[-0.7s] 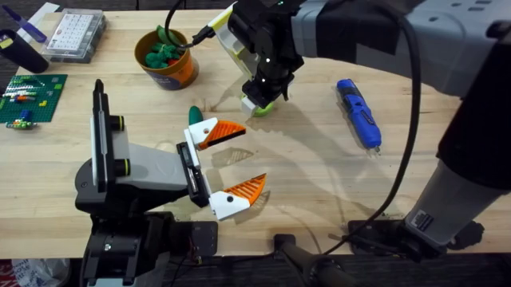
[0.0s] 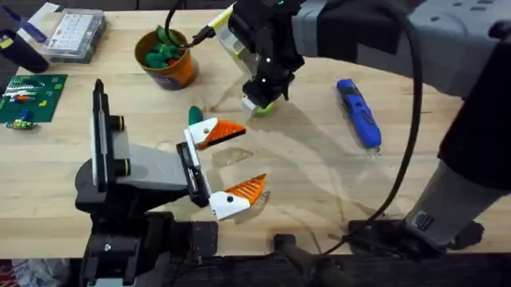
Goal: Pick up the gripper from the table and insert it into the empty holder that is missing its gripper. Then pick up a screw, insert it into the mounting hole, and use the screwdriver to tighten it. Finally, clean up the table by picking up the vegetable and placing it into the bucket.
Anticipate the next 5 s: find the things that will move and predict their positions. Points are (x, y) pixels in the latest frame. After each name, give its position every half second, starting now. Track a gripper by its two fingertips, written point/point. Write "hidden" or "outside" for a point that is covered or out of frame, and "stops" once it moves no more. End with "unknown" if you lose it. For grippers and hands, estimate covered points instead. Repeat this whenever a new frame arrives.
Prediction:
robot's right gripper: (254, 110)/(267, 99) (262, 106)/(276, 94) (267, 105)/(281, 92) (266, 96)/(280, 86) (264, 102)/(278, 92) (263, 108)/(276, 98) (262, 105)/(274, 96) (268, 100)/(268, 100) (269, 101)/(269, 101) (271, 95)/(271, 95) (267, 75)/(267, 75)

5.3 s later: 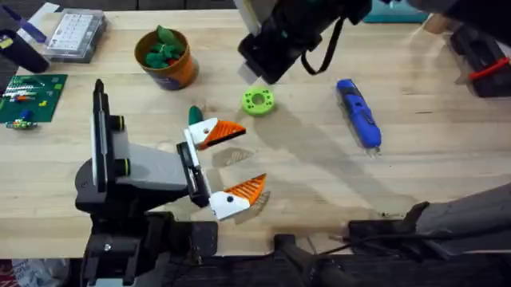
robot's right gripper: (250, 75)/(250, 75) (213, 99)/(213, 99) (206, 118)/(206, 118) (201, 122)/(201, 122) (199, 126)/(199, 126) (202, 122)/(202, 122) (203, 123)/(203, 123) (203, 127)/(203, 127) (202, 130)/(205, 125) (195, 146)/(220, 101) (195, 146)/(220, 101)

